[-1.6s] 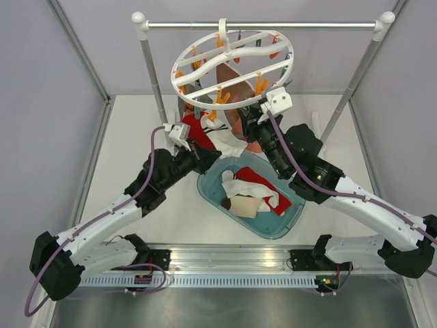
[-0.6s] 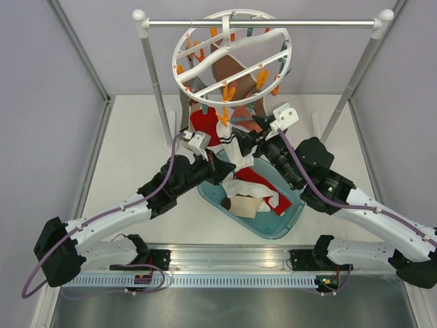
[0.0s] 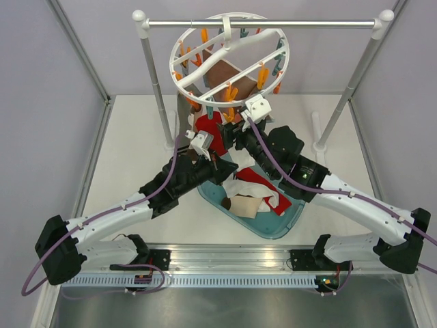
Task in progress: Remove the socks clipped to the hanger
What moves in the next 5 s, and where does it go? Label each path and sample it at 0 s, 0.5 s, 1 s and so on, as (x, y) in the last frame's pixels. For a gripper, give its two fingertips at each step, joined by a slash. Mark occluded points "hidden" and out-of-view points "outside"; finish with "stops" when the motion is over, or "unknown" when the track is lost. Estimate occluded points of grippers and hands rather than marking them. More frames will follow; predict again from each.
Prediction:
white sock with black stripes: (238, 152) (238, 151) (237, 156) (242, 175) (248, 194) stops
red sock: (212, 133) (210, 131) (208, 131) (210, 131) (212, 131) (217, 133) (218, 134) (218, 134) (221, 136) (224, 139) (227, 141)
beige and brown sock: (193, 137) (192, 137) (192, 137) (194, 137) (195, 137) (200, 137) (202, 136) stops
robot's left gripper: (237, 165)/(237, 165) (238, 165)/(238, 165) (239, 166)/(239, 166) (246, 176)/(246, 176) (243, 175)/(254, 181) (211, 158)/(224, 161) (214, 155)/(227, 159) (211, 152)/(224, 155) (206, 150)/(221, 153) (220, 152)/(222, 152) (232, 163)/(232, 163)
robot's right gripper: (217, 122)/(238, 111) (218, 117)/(234, 109) (224, 111)/(231, 108) (225, 110)/(232, 107) (228, 109)/(235, 107) (236, 107)/(243, 104) (237, 108)/(244, 105) (237, 108)/(244, 106) (237, 108)/(244, 106) (237, 108)/(244, 105) (248, 110)/(255, 108)

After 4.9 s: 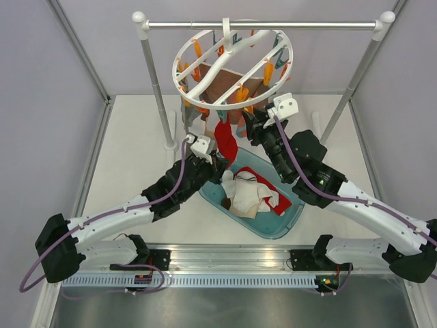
red sock: (226, 141) (230, 142) (233, 144) (231, 142) (231, 142) (232, 143) (234, 142) (237, 142) (240, 143) stops
robot's left gripper: (229, 160)/(229, 160) (242, 171)/(242, 171) (242, 168)/(242, 168) (242, 167)/(242, 167) (241, 167)/(241, 167) (241, 167)/(241, 167) (245, 167)/(245, 167) (247, 165)/(247, 165) (223, 154)/(230, 157) (216, 119)/(227, 124) (227, 117)/(240, 122)
robot's right gripper: (245, 110)/(252, 107) (252, 113)/(259, 111) (251, 130)/(272, 123) (243, 148)/(265, 141) (248, 148)/(262, 146) (243, 149)/(250, 150) (244, 148)/(248, 149) (247, 151)/(247, 151) stops

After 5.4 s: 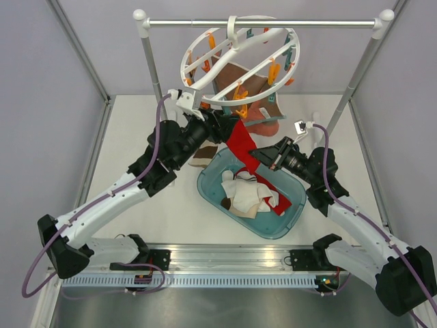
red sock: (242, 145) (242, 142) (245, 144) (246, 146) (245, 146) (244, 145) (252, 158) (268, 185) (271, 191) stops
robot's left gripper: (225, 111)/(238, 115) (230, 109)/(233, 110) (233, 110)/(233, 110) (222, 114)/(234, 119) (227, 111)/(238, 115) (231, 104)/(241, 107) (235, 104)/(238, 105) (236, 101)/(239, 102) (239, 101)/(242, 102) stops
robot's right gripper: (250, 151)/(250, 151) (250, 152)/(250, 152) (253, 154)/(253, 154) (254, 153)/(254, 153) (254, 153)/(254, 153) (254, 153)/(254, 153) (256, 154)/(256, 154) (258, 158)/(268, 157) (220, 163)/(238, 158) (204, 151)/(226, 146) (203, 143)/(224, 141)

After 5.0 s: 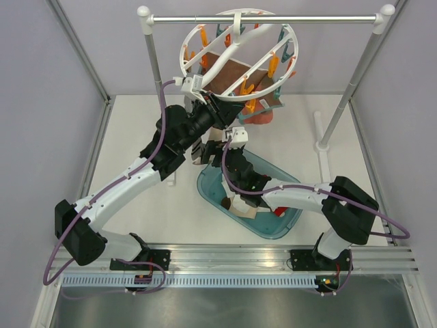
beige and brown sock: (210, 137) (212, 137) (214, 139) (214, 143) (217, 145) (217, 144) (215, 142) (214, 141) (216, 143) (240, 166) (232, 184)
round white clip hanger: (239, 55) (240, 57) (242, 64) stops
robot's left gripper: (240, 103)/(243, 104) (239, 103)/(242, 104) (233, 112)/(241, 115) (216, 123)/(224, 129) (188, 119)/(202, 123) (193, 110)/(206, 111) (193, 101)/(207, 101) (192, 97)/(201, 97) (193, 97)/(199, 96) (194, 95)/(200, 95) (197, 97)/(203, 96)
robot's right gripper: (202, 143)/(224, 141) (214, 140)/(215, 140) (217, 140)/(217, 140) (216, 146)/(216, 146) (219, 151)/(219, 151) (220, 152)/(220, 152) (216, 149)/(216, 149) (214, 149)/(214, 149) (216, 149)/(216, 149) (237, 155)/(237, 155) (232, 168)/(251, 160)

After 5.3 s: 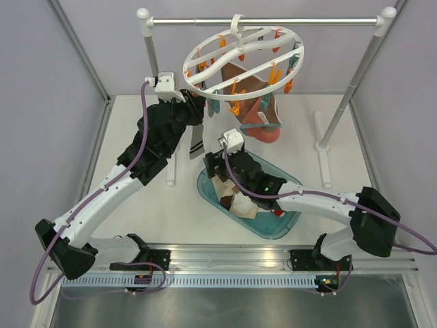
grey sock with black stripes: (197, 130) (194, 127) (194, 127) (197, 128) (197, 130) (201, 134) (204, 136) (206, 135) (209, 134) (215, 135) (217, 137)
robot's left gripper: (198, 97)/(204, 97) (201, 98)/(206, 98) (203, 99)/(208, 100) (203, 101)/(215, 102) (199, 112)/(217, 118) (177, 118)/(195, 121) (186, 112)/(203, 111) (184, 96)/(200, 95) (187, 92)/(196, 91) (193, 90)/(193, 90) (191, 95)/(199, 95)
robot's right gripper: (205, 158)/(225, 148) (179, 137)/(202, 131) (187, 135)/(206, 131) (202, 137)/(202, 137) (206, 141)/(206, 141) (212, 145)/(212, 145) (216, 151)/(216, 151) (217, 151)/(217, 151) (219, 151)/(219, 151) (225, 154)/(225, 154) (231, 155)/(231, 155)

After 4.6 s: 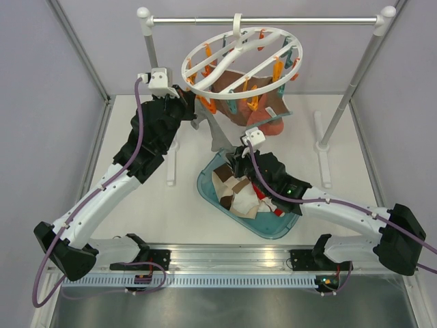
robot's left gripper: (194, 91)/(194, 91) (186, 98)/(197, 98) (189, 107)/(202, 107) (201, 111)/(216, 112) (193, 99)/(208, 98) (200, 96)/(200, 96) (199, 98)/(208, 98) (194, 105)/(207, 105) (198, 106)/(212, 105) (197, 102)/(211, 101) (199, 98)/(204, 97)
robot's right gripper: (228, 154)/(228, 154) (231, 155)/(231, 155) (231, 156)/(231, 156) (229, 157)/(229, 157) (229, 158)/(229, 158) (232, 157)/(232, 157) (241, 158)/(241, 158) stops

